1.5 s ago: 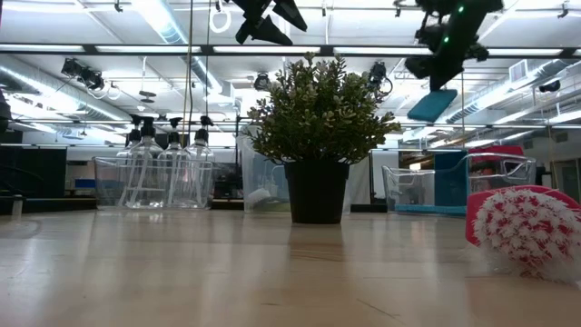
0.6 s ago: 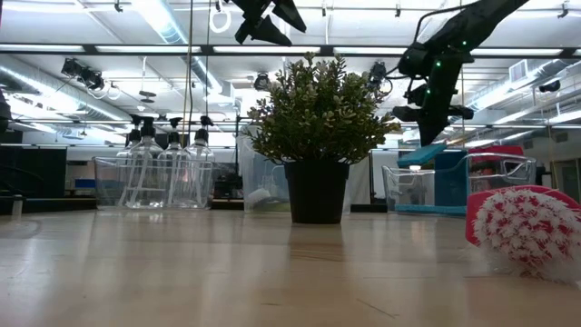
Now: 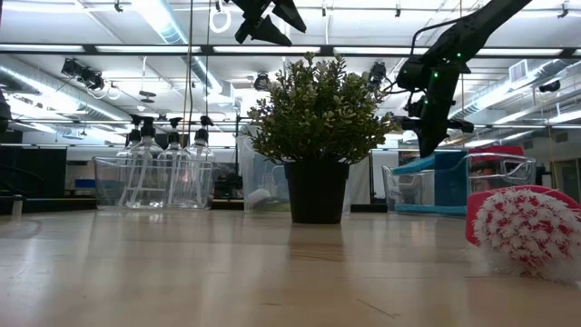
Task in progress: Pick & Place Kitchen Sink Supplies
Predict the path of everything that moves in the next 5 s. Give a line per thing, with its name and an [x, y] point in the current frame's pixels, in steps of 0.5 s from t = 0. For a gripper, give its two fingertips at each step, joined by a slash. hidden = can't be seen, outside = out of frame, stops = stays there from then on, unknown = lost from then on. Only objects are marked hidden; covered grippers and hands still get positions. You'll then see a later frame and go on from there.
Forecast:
blue sponge: [418, 163] [421, 174] [423, 184] [424, 191] stops
robot's left gripper: [291, 45]/[305, 31] [291, 45]/[305, 31] [291, 45]/[305, 31] [290, 45]/[304, 32] [290, 45]/[304, 32] [298, 39]/[310, 22] [310, 19]/outside outside outside outside outside
robot's right gripper: [422, 160]/[422, 160] [417, 159]/[423, 159] [412, 159]/[425, 160] [407, 134]/[418, 137] [407, 91]/[412, 101] [422, 53]/[420, 68] [433, 47]/[426, 61] [451, 21]/[441, 42] [510, 18]/[488, 48] outside/[573, 6] outside

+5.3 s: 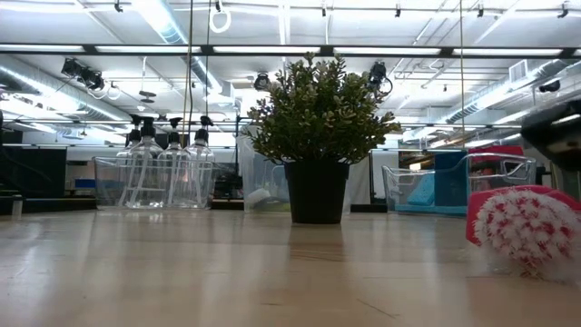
red dish brush with white bristles: [527, 231] [528, 231] [556, 213] [499, 136] [443, 59] [399, 36] [364, 50] hidden hidden hidden hidden
robot's right gripper: outside outside outside outside [464, 60]/[463, 61] [371, 32]/[371, 33] [349, 48]/[349, 49] [324, 83]/[324, 84] [302, 106]/[302, 107] [297, 131]/[298, 132] [296, 145]/[296, 145]

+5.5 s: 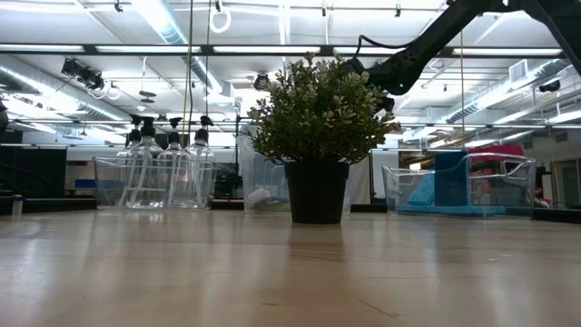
robot's left gripper: outside outside outside outside outside [237, 9]/[237, 9] stops
robot's right gripper: [298, 150]/[299, 151] [296, 149]/[300, 152] [293, 129]/[296, 133] [316, 86]/[316, 86] [346, 36]/[346, 36] [357, 17]/[357, 17] [376, 30]/[376, 31] [398, 44]/[398, 44] [438, 67]/[437, 67] [450, 81]/[450, 81] [460, 93]/[460, 94]

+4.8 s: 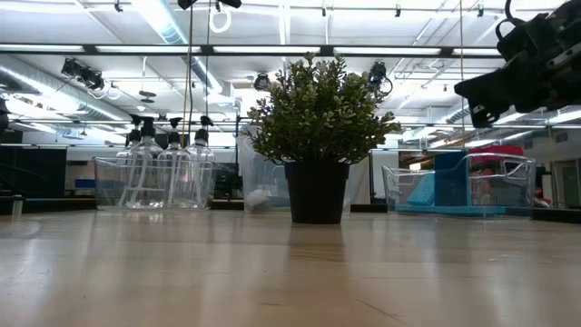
robot's left gripper: [240, 7]/[240, 7] [240, 7]/[240, 7] [240, 7]/[240, 6] [240, 7]/[240, 6] [240, 5]/[240, 5] outside outside outside outside outside [143, 9]/[143, 9]
robot's right gripper: [457, 88]/[457, 89] [463, 79]/[463, 80] [464, 74]/[464, 75] stops

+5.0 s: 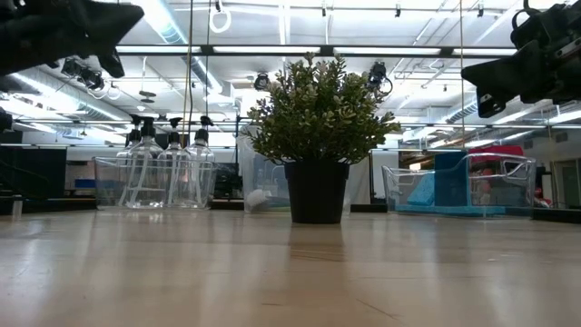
robot's left gripper: [143, 9]/[143, 9] [153, 50]/[153, 50] [153, 79]/[153, 79] [153, 84]/[152, 84] [153, 81]/[153, 80] stops

